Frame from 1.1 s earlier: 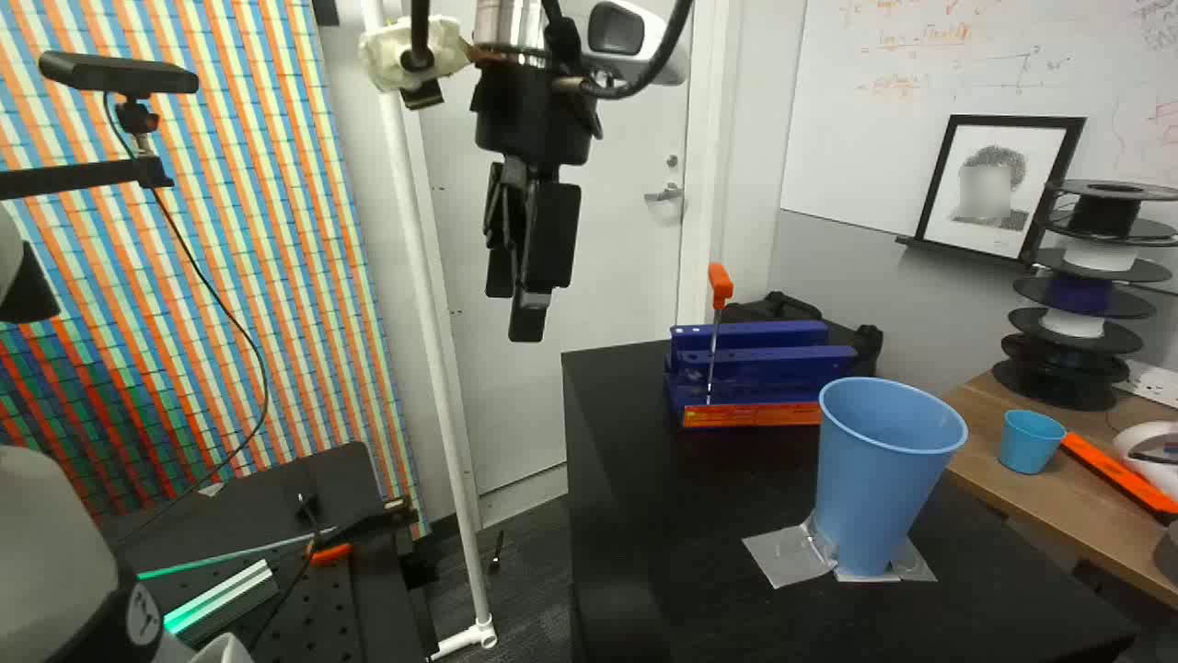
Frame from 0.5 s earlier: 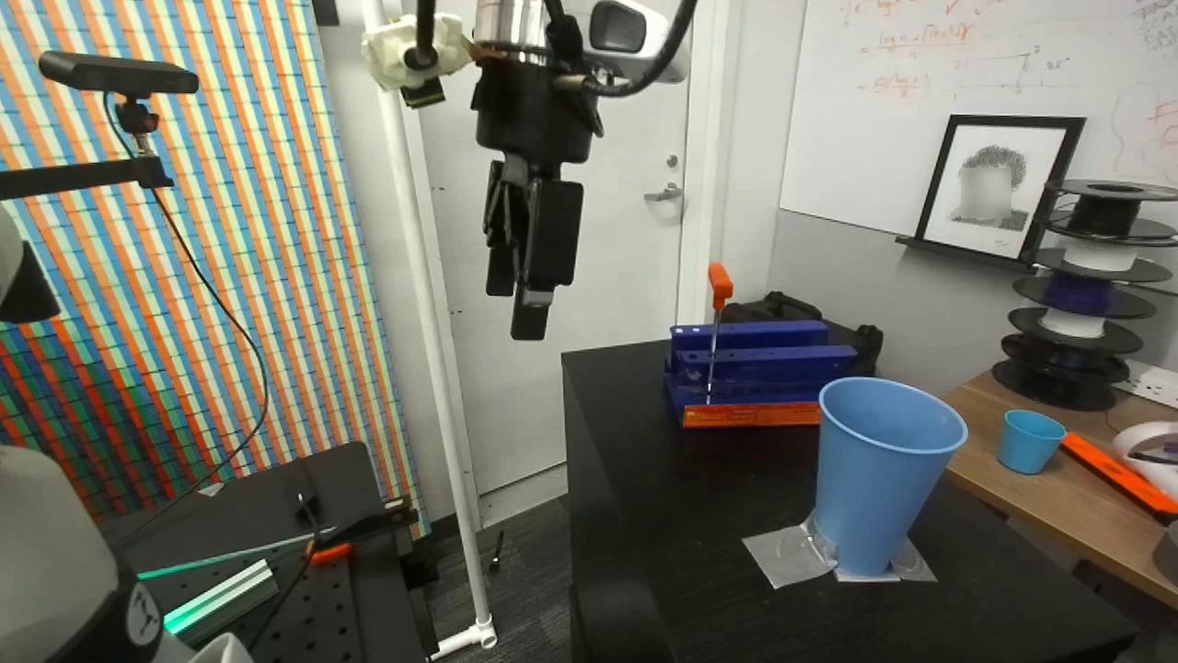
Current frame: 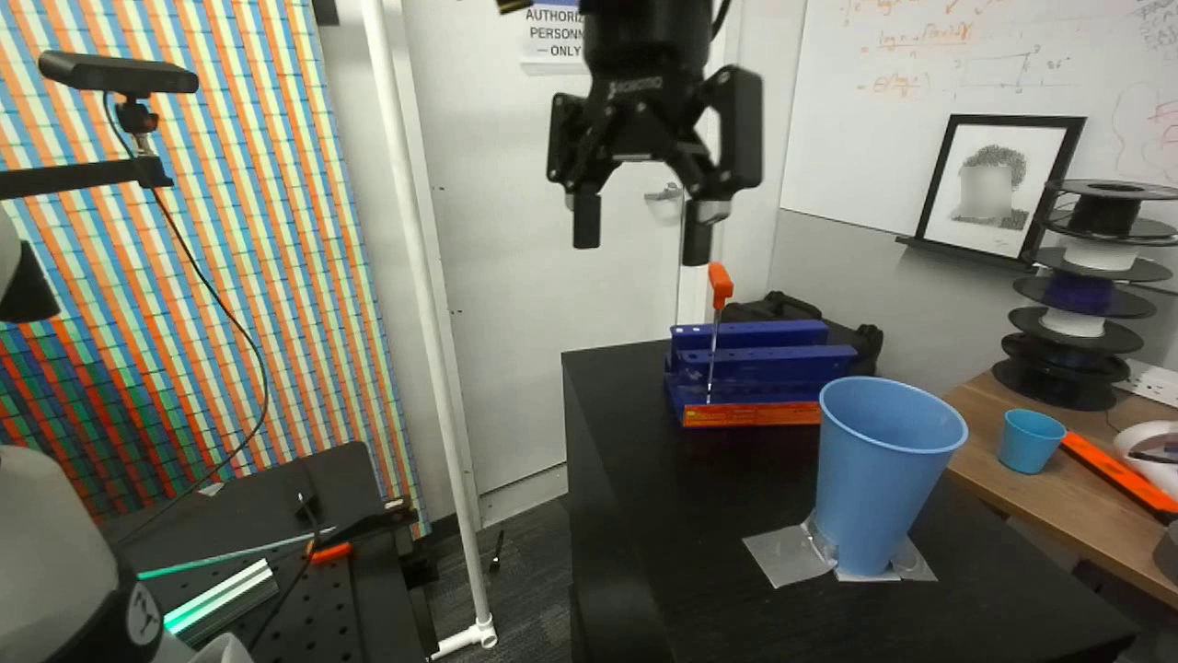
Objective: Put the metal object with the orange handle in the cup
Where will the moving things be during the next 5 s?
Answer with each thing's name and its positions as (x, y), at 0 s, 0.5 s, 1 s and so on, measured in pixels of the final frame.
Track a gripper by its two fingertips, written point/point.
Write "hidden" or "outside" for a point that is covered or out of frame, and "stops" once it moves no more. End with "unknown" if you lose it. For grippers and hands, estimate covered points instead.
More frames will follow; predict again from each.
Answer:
hex key with orange handle: (718, 313) (718, 313) (718, 314) (719, 316) (719, 315) (727, 315) (734, 312) (724, 284) (712, 234) (732, 185) (809, 181)
gripper: (688, 267)/(588, 253) (855, 271)/(725, 267) (806, 284)/(717, 285) (801, 276)/(721, 284) (782, 275)/(708, 286) (751, 297)/(719, 302) (740, 300)/(723, 302) (731, 275)/(714, 278) (718, 217)/(700, 221) (729, 161)/(708, 167) (839, 147)/(808, 155)

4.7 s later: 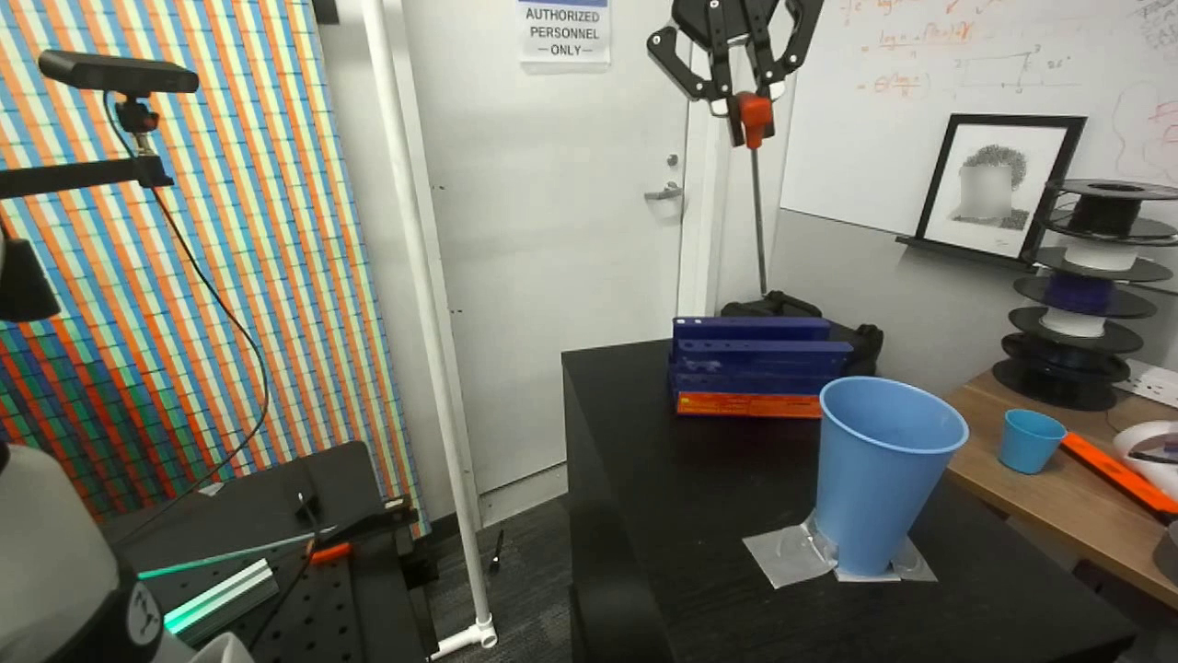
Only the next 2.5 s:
hex key with orange handle: (757, 164) (848, 200) (843, 300) (829, 361) (819, 405) (819, 405)
gripper: (771, 139)/(746, 147) (869, 177)/(835, 184) (864, 280)/(831, 282) (906, 326)/(802, 324) (862, 250)/(735, 231) (817, 209)/(704, 184)

